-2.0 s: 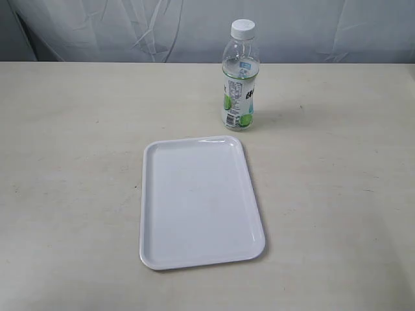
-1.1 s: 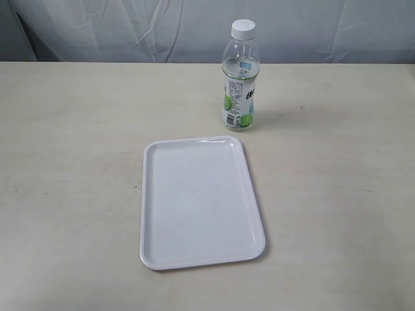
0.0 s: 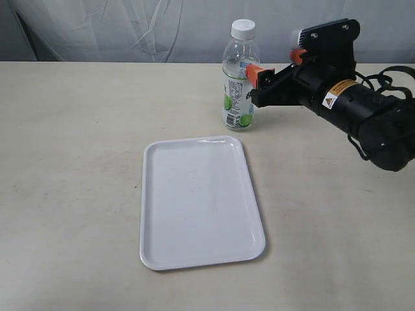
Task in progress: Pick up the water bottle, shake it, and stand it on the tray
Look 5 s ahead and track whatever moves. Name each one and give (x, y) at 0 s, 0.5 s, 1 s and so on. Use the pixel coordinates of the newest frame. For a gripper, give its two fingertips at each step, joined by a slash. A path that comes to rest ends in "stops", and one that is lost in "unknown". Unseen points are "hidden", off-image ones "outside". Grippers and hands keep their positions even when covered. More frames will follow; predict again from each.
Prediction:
clear water bottle with white cap: (240, 76) (240, 76) (240, 75) (242, 74) (246, 72) (243, 73) (226, 69) (196, 115) (159, 106) (132, 86) (164, 141)
robot's right gripper: (249, 70)/(292, 55) (228, 56)/(269, 39) (218, 56)/(256, 40) (222, 69)/(258, 57) (228, 66)/(258, 59) (228, 69)/(258, 60) (211, 21)/outside (159, 145)/(198, 109) (140, 180)/(177, 142) (122, 137)/(166, 95) (94, 164)/(142, 118)

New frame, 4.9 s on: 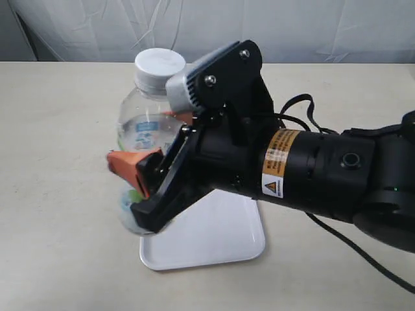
clear water bottle with white cap: (150, 144) (218, 125) (222, 109) (213, 126) (215, 101) (200, 130) (199, 156) (196, 160) stops
robot's right gripper: (110, 160)/(156, 120) (181, 128)/(223, 105) (187, 113)/(231, 92) (181, 133)/(224, 104) (178, 106)/(225, 80) (168, 131)/(212, 106) (171, 156)/(211, 134) (171, 157)/(212, 139) (160, 156)/(219, 128) (159, 94)/(221, 58) (214, 72)/(233, 59)

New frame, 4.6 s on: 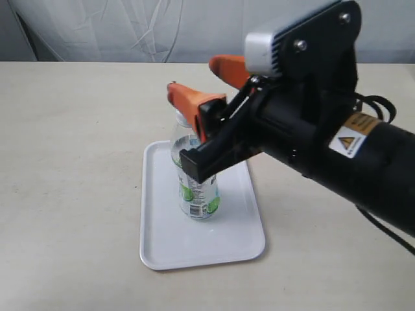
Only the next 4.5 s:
robot's right gripper: (174, 88)/(216, 62) (223, 60)/(242, 48) (339, 15)/(358, 10) outside outside outside stops

